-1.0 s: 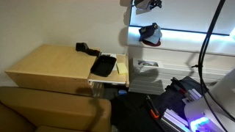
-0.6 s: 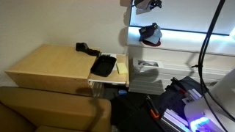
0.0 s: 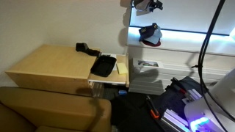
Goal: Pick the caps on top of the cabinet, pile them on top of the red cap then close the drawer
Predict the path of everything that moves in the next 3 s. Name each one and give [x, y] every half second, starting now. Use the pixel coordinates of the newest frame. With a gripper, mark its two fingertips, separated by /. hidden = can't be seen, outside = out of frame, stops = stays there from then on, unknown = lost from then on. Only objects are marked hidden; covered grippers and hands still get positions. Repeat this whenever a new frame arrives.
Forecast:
wooden drawer: [109, 70] [109, 70] [109, 70] [109, 70] [109, 70] [109, 70] [102, 69]
yellow sponge: [122, 68] [122, 68] [122, 68] [122, 68] [122, 68] [122, 68] [117, 68]
white paper sheet: [109, 62] [109, 62] [109, 62] [109, 62] [109, 62] [109, 62] [103, 61]
gripper: [161, 9]/[153, 11] [165, 14]/[158, 16] [171, 33]/[164, 33] [154, 44]/[148, 43] [152, 43]/[145, 42] [147, 53]/[139, 53] [139, 53]/[130, 55]

